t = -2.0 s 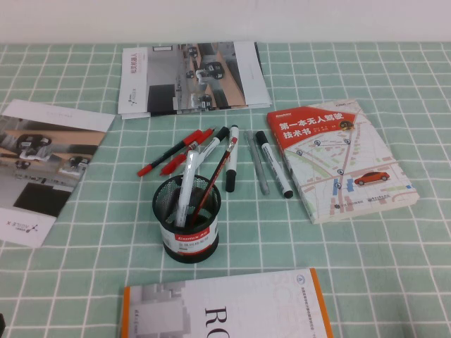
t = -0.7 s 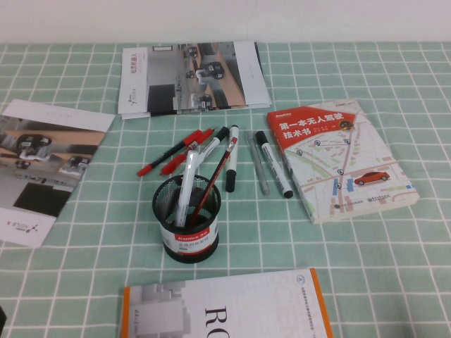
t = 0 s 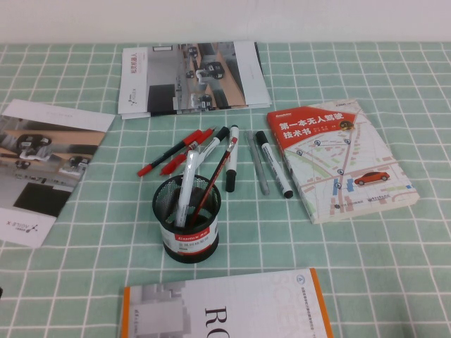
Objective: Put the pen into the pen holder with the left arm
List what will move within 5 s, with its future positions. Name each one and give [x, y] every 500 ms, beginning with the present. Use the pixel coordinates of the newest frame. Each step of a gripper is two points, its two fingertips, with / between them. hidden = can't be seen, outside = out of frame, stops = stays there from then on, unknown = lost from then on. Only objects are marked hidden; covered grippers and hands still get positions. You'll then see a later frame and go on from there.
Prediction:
red and black marker pen: [170, 152] [170, 152] [170, 152] [170, 152] [170, 152] [170, 152] [170, 152] [168, 151] [164, 143] [153, 97] [132, 67]
robot's left gripper: outside [16, 221]/[16, 221] [67, 126]/[67, 126] [123, 116]/[123, 116] [143, 124]/[143, 124] [158, 140]/[158, 140] [156, 144]/[164, 151] [159, 149]/[166, 156] [161, 152]/[163, 154] [150, 88]/[153, 90] [116, 65]/[119, 67]

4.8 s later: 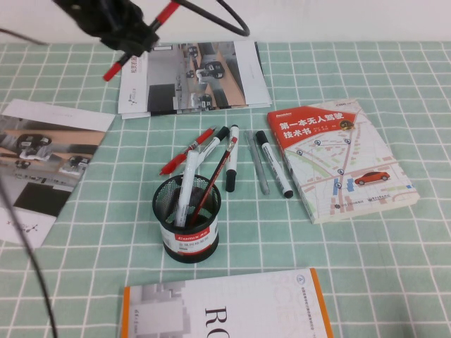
red and black marker pen: [141, 41] [118, 107] [111, 146] [106, 168] [103, 179] [102, 188] [134, 165] [154, 156] [168, 150] [169, 161] [174, 168]
robot's left gripper: [135, 44]/[138, 47] [112, 114]/[116, 116] [99, 156]/[104, 159] [106, 177]/[110, 180] [82, 202]/[87, 204] [96, 198]/[101, 200] [127, 177]/[132, 179] [161, 168]/[165, 170] [167, 162]/[171, 163] [167, 174]/[171, 175] [174, 180]/[178, 181]

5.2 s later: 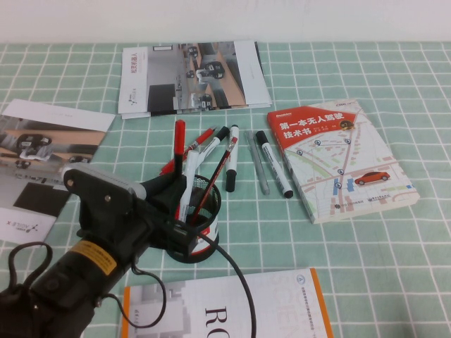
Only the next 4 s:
red and black marker pen: [178, 170] [171, 213] stops
robot's left gripper: [174, 180]/[182, 183] [153, 175]/[168, 180] [127, 185]/[127, 185] [113, 189]/[114, 190] [53, 201]/[54, 201] outside outside outside outside

